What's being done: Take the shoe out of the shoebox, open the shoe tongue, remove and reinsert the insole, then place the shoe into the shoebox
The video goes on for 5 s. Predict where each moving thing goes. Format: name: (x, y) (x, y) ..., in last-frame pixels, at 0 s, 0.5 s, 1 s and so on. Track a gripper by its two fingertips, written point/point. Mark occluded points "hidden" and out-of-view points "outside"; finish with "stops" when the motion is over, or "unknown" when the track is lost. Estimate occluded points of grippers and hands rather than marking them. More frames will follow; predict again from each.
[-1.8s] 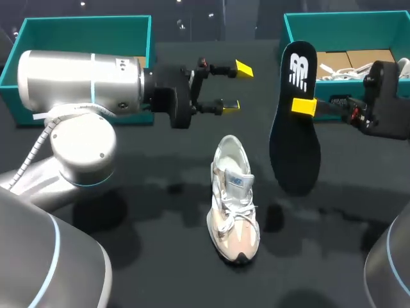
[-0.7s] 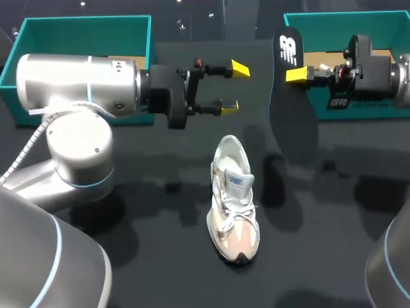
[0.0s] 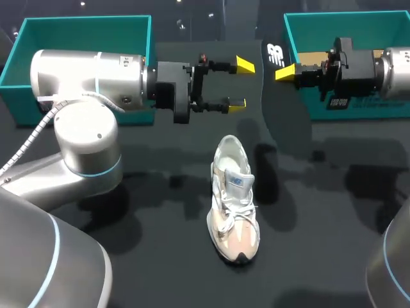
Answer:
black and blue insole: (285, 101) (274, 99) (269, 99) (264, 96) (265, 94) (250, 100) (234, 102) (227, 93) (226, 86) (225, 83) (222, 77)
robot's left gripper: (253, 73)/(246, 103) (259, 79)/(254, 100) (261, 82)/(258, 96) (264, 86)/(262, 92) (264, 88)/(264, 90) (249, 94)/(249, 96) (231, 102)/(230, 104) (227, 99)/(227, 101) (227, 96)/(227, 98) (224, 97)/(224, 98) (224, 88)/(225, 88)
robot's right gripper: (274, 77)/(274, 79) (264, 73)/(264, 75) (260, 75)/(259, 76) (254, 76)/(254, 77) (254, 74)/(254, 78) (274, 68)/(270, 95) (292, 72)/(286, 101) stops

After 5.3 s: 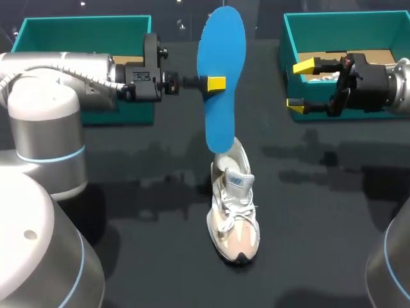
black and blue insole: (221, 75) (218, 78) (224, 87) (228, 92) stops
robot's left gripper: (224, 82)/(225, 83) (223, 78)/(223, 77) (226, 82)/(227, 80) (230, 84)/(230, 82) (234, 85)/(234, 83) stops
robot's right gripper: (292, 72)/(286, 101) (292, 72)/(286, 101) (292, 72)/(286, 101) (292, 72)/(286, 101) (295, 63)/(297, 91) (284, 51)/(302, 77) (253, 55)/(287, 71) (217, 67)/(262, 72) (205, 74)/(254, 72) (197, 76)/(246, 72) (202, 72)/(250, 74)

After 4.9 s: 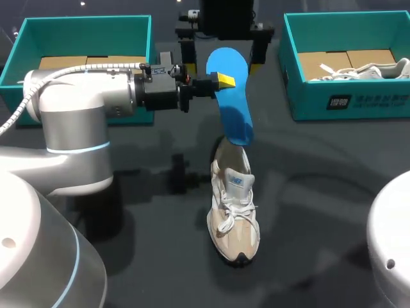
black and blue insole: (231, 94) (231, 94) (231, 94) (231, 94) (231, 94) (231, 94) (226, 81) (220, 67) (216, 55) (211, 49) (209, 55)
robot's left gripper: (234, 85)/(234, 83) (234, 85)/(234, 83) (234, 85)/(234, 83) (234, 85)/(234, 83) (234, 85)/(234, 83) (234, 85)/(234, 83) (230, 77)/(231, 76) (224, 64)/(224, 64) (218, 63)/(219, 64) (212, 57)/(212, 59) (208, 67)/(208, 69)
robot's right gripper: (195, 73)/(244, 73) (234, 69)/(280, 77) (252, 75)/(294, 91) (258, 81)/(291, 104) (263, 84)/(284, 112) (268, 84)/(278, 117) (270, 87)/(274, 121) (272, 88)/(273, 123) (274, 92)/(272, 126) stops

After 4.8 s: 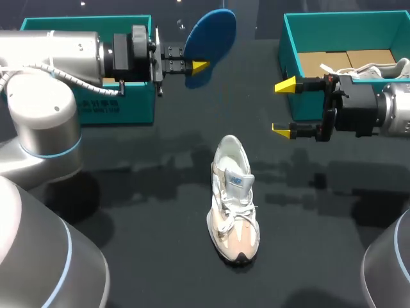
black and blue insole: (209, 47) (210, 66) (210, 74) (212, 77) (219, 81) (230, 86) (235, 88) (238, 90) (239, 90) (241, 92) (252, 91)
robot's left gripper: (208, 61)/(209, 63) (208, 70)/(207, 72) (212, 72)/(211, 74) (212, 72)/(211, 74) (220, 76)/(219, 78) (231, 83)/(231, 84) (236, 84)/(235, 85) (239, 85)/(239, 86) (241, 85)/(240, 87) (241, 88)/(241, 90) (222, 77)/(215, 103)
robot's right gripper: (274, 91)/(272, 125) (274, 91)/(271, 125) (274, 91)/(271, 125) (274, 91)/(271, 125) (272, 89)/(269, 122) (259, 88)/(256, 117) (250, 93)/(248, 107) (241, 96)/(241, 108) (238, 100)/(237, 106) (237, 102)/(236, 103) (250, 102)/(250, 103)

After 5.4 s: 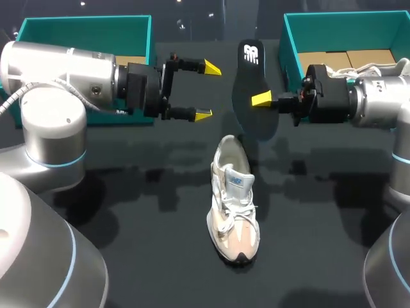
black and blue insole: (254, 93) (254, 92) (252, 93) (250, 93) (245, 94) (238, 96) (232, 98) (230, 99) (230, 99) (230, 101) (229, 103)
robot's left gripper: (219, 76)/(211, 112) (204, 83)/(195, 123) (200, 90)/(191, 127) (196, 107)/(190, 139) (196, 123)/(192, 154) (198, 131)/(194, 161) (199, 141)/(194, 169) (202, 145)/(195, 173) (206, 148)/(199, 175) (210, 152)/(203, 179) (210, 152)/(203, 179)
robot's right gripper: (251, 103)/(251, 104) (252, 106)/(252, 107) (250, 108)/(250, 109) (246, 108)/(246, 109) (239, 118)/(238, 118) (234, 119)/(234, 119) (228, 117)/(227, 117) (225, 119)/(224, 118) (224, 119)/(223, 119) (225, 121)/(225, 121) (224, 124)/(224, 123)

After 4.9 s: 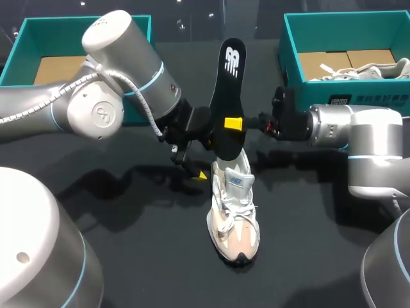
black and blue insole: (229, 103) (229, 107) (233, 117) (232, 128) (231, 134) (231, 137) (231, 136) (231, 136) (234, 147) (234, 154) (233, 152)
robot's right gripper: (224, 123)/(224, 123) (225, 128)/(225, 127) (229, 137)/(229, 137) (228, 152)/(227, 151) (229, 162)/(229, 161) (229, 162)/(228, 160) (227, 157)/(226, 154) (224, 145)/(222, 141) (226, 153)/(226, 153) (225, 162)/(225, 161) (222, 149)/(221, 146)

